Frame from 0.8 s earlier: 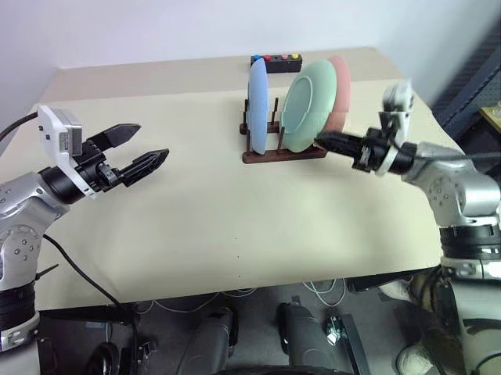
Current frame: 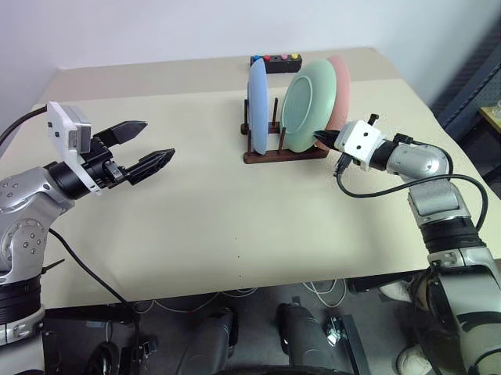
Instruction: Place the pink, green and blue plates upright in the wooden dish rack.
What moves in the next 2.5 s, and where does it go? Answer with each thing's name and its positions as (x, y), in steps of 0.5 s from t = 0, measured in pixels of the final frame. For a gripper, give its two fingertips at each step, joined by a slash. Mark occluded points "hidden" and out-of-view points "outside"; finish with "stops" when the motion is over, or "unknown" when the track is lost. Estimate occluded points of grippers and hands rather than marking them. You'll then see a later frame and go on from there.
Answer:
green plate: (308, 105) (308, 105) (306, 105) (302, 106) (293, 105) (297, 105)
left gripper: (147, 123)/(175, 149) (146, 122)/(175, 148) (146, 112)/(175, 141) (146, 115)/(175, 143) stops
right gripper: (314, 133)/(315, 136) (313, 140)/(314, 143) (317, 138)/(318, 141) (315, 118)/(315, 121) (309, 96)/(310, 99) (328, 60)/(324, 69)

